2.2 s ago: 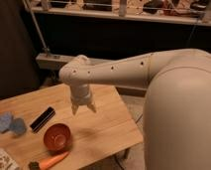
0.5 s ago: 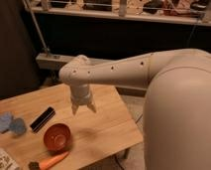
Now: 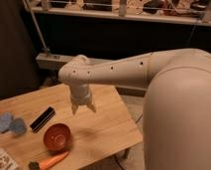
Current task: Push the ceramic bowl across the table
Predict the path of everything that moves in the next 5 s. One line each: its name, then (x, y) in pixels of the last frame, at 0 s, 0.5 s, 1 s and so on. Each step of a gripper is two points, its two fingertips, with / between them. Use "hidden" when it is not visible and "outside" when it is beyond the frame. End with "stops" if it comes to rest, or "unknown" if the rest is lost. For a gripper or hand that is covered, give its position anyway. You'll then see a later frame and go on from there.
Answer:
robot's right gripper: (73, 111)/(94, 109) (52, 118)/(74, 111) (29, 134)/(51, 122) (23, 134)/(30, 131) (33, 140)/(35, 139) (35, 144)/(36, 143) (33, 140)/(34, 139) (36, 135)/(38, 134) (39, 136)/(40, 135) (30, 139)/(32, 138) (33, 141)/(35, 140)

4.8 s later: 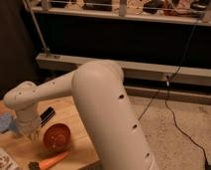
red-brown ceramic bowl: (57, 137) (57, 137) (57, 137) (58, 136) (59, 136) (60, 136) (64, 135) (67, 135) stops
robot's right gripper: (31, 141)/(32, 140) (33, 143)/(35, 142) (36, 143)/(38, 142) (38, 144)/(40, 143) (38, 141)/(40, 140) (39, 141)/(40, 140) (44, 138)/(46, 137) (53, 126)/(54, 125) (47, 129)/(49, 127) (43, 134)/(45, 133) (44, 143)/(45, 142)

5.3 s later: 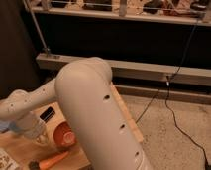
red-brown ceramic bowl: (67, 135) (67, 135) (68, 134) (70, 133) (73, 133) (77, 132) hidden hidden hidden hidden hidden
robot's right gripper: (43, 144)/(44, 143) (44, 143)/(46, 142) (48, 142)/(49, 140) (51, 140)/(53, 138) (54, 138)/(55, 136) (58, 136)/(59, 135) (63, 132)/(64, 131) (66, 129)/(68, 128) (69, 130)/(70, 129) (74, 126)/(75, 125) (77, 124)/(78, 123)

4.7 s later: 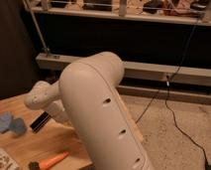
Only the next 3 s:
robot's right gripper: (75, 125)/(77, 124) (75, 121)/(76, 120) (65, 123)/(67, 122) (65, 132)/(66, 131) (71, 134)/(72, 133) (81, 127)/(82, 126) (92, 118)/(94, 117)

